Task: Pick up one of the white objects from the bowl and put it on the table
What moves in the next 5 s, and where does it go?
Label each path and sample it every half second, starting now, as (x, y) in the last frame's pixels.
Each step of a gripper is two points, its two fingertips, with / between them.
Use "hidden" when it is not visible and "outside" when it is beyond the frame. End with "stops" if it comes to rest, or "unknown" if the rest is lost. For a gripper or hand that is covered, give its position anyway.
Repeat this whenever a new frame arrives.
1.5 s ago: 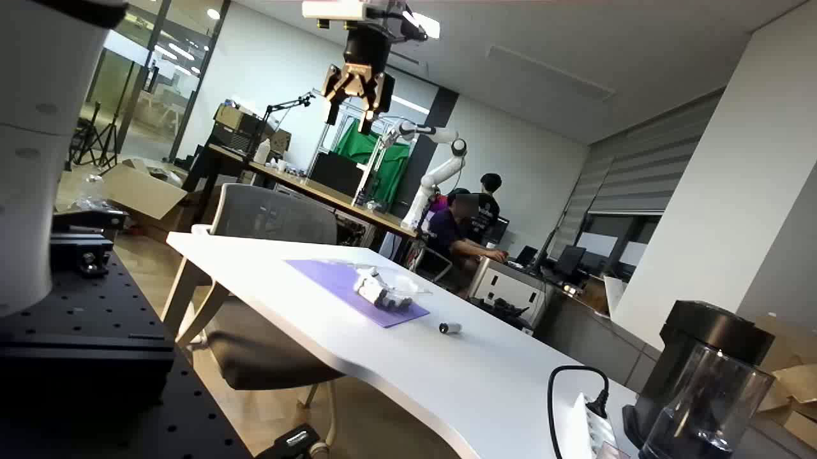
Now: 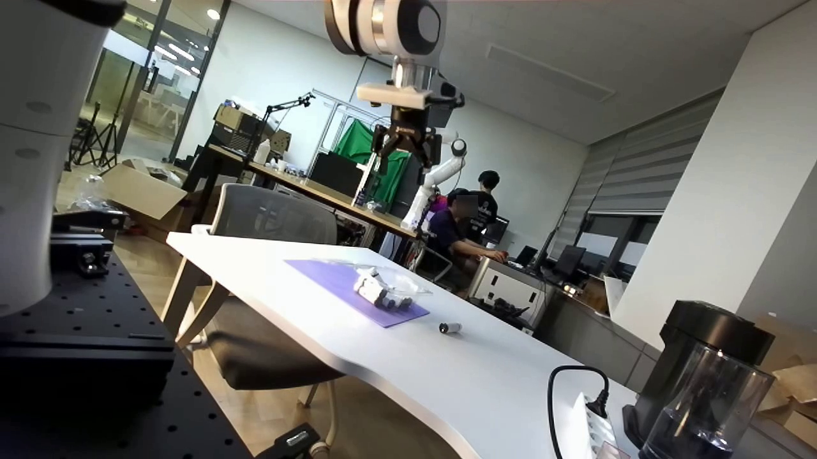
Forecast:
white cylinder with dark cap: (369, 278) (369, 278) (369, 278) (369, 278) (369, 278) (369, 278) (369, 278) (373, 276) (393, 266) (413, 256) (466, 253)
gripper: (420, 183)/(386, 174) (443, 221)/(406, 217) (445, 224)/(409, 220) (445, 224)/(409, 221) (431, 243)/(399, 244) (409, 266)/(385, 272) (399, 272)/(379, 280) (392, 278)/(377, 284) (390, 279)/(383, 281) (412, 257)/(405, 258) (470, 249)/(462, 251)

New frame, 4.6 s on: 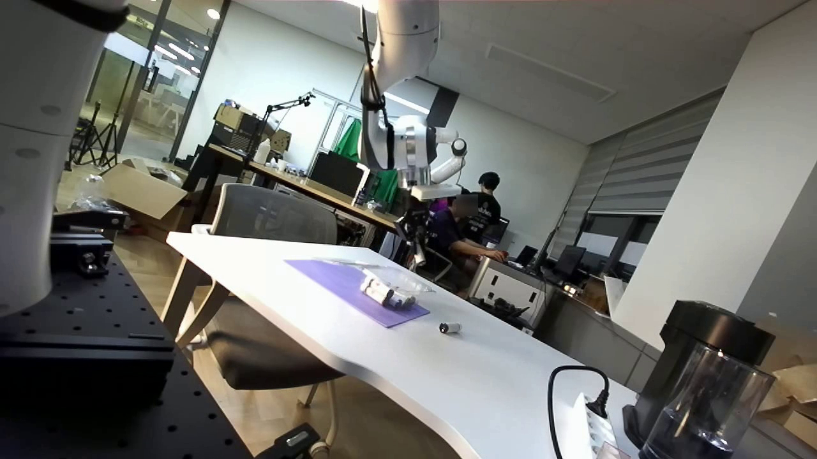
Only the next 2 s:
white cylinder with dark cap: (417, 254) (477, 255) (520, 300) (513, 344) (499, 366)
gripper: (421, 251)/(414, 253) (483, 253)/(475, 255) (528, 295)/(517, 296) (520, 341)/(508, 341) (505, 363)/(492, 362)

